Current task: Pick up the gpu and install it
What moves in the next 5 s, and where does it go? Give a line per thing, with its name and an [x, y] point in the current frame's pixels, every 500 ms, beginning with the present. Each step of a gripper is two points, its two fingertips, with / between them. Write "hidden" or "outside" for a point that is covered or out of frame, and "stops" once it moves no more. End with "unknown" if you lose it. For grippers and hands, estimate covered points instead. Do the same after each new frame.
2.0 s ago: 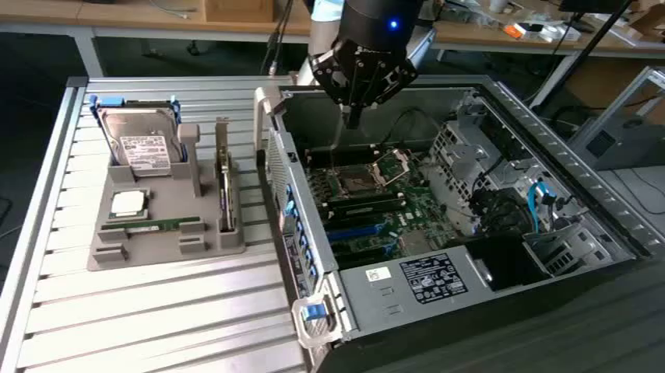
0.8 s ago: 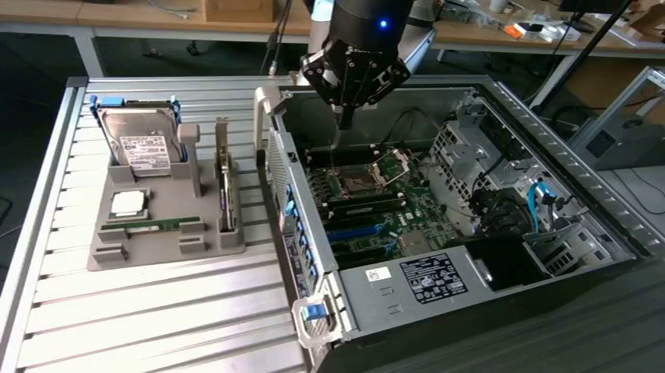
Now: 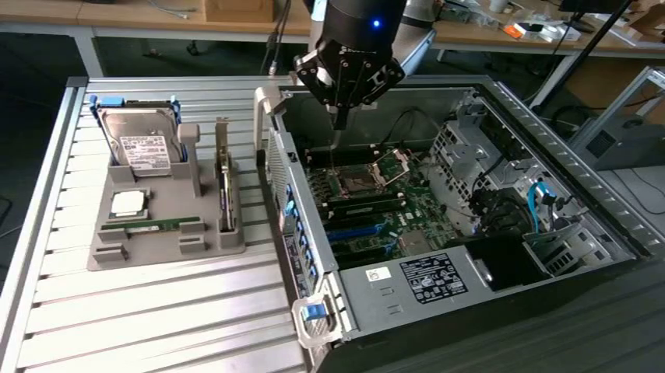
gripper: [338, 124]/[337, 124] [334, 124]/[334, 124] [329, 124]/[328, 124] [325, 125]/[324, 125] [322, 125]/[321, 125] [319, 125]/[319, 125] [316, 125]/[316, 125] [314, 125]/[314, 125] [312, 125]/[311, 125] stops

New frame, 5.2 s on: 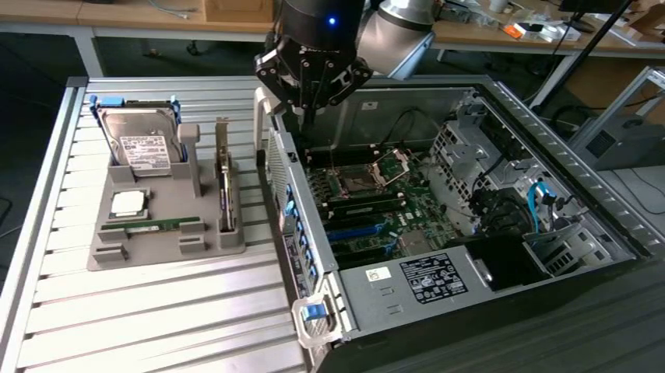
gripper: [306, 126]/[306, 126] [304, 126]/[303, 126] [301, 126]/[301, 126] [299, 126]/[299, 126] [297, 126]/[297, 126] [296, 126]/[295, 126] [295, 126]/[294, 126] [293, 126]/[293, 126] stops

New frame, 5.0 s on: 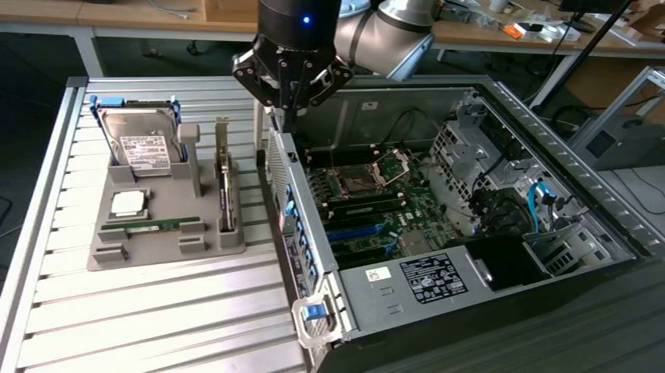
gripper: [288, 127]/[288, 127] [287, 127]/[286, 127] [284, 127]/[284, 127] [283, 127]/[282, 127] [280, 127]/[280, 127] [278, 127]/[277, 127] [276, 127]/[275, 127] [273, 128]/[273, 128] [271, 128]/[271, 128] stops

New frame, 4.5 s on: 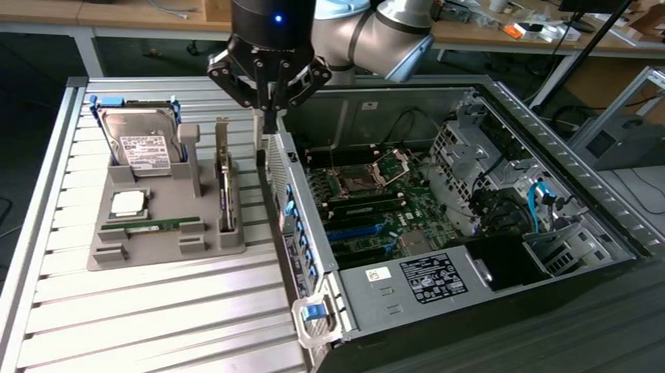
gripper: [269, 128]/[269, 128] [267, 128]/[267, 128] [266, 128]/[265, 128] [263, 128]/[263, 128] [262, 128]/[261, 128] [259, 128]/[259, 128] [257, 128]/[257, 128] [255, 129]/[255, 129] [253, 129]/[252, 129] stops

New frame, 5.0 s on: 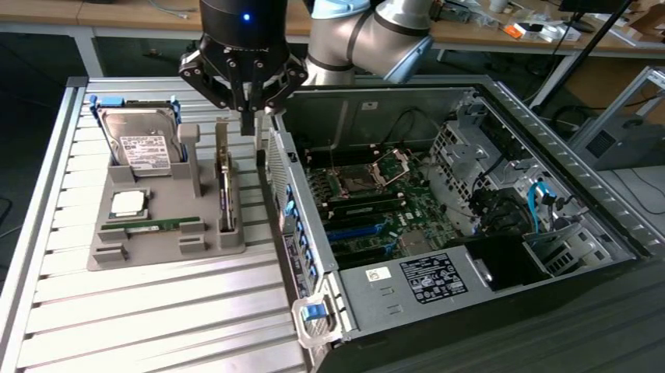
gripper: [248, 129]/[247, 129] [245, 129]/[245, 129] [242, 129]/[242, 129] [240, 130]/[239, 130] [237, 130]/[237, 130] [235, 130]/[234, 130] [232, 130]/[232, 130] [230, 130]/[229, 130] [227, 130]/[227, 130] [225, 130]/[224, 130] [222, 131]/[221, 131]

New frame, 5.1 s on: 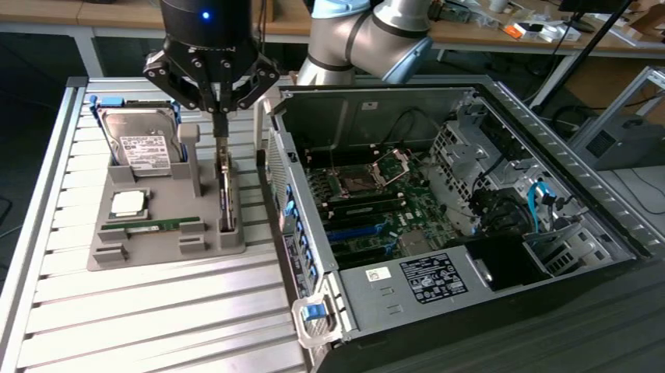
gripper: [221, 131]/[221, 131] [219, 131]/[219, 131] [217, 131]/[217, 131] [215, 131]/[215, 131] [213, 131]/[213, 131] [211, 131]/[210, 131] [208, 131]/[207, 131] [205, 132]/[204, 132] [203, 132]/[202, 132] stops

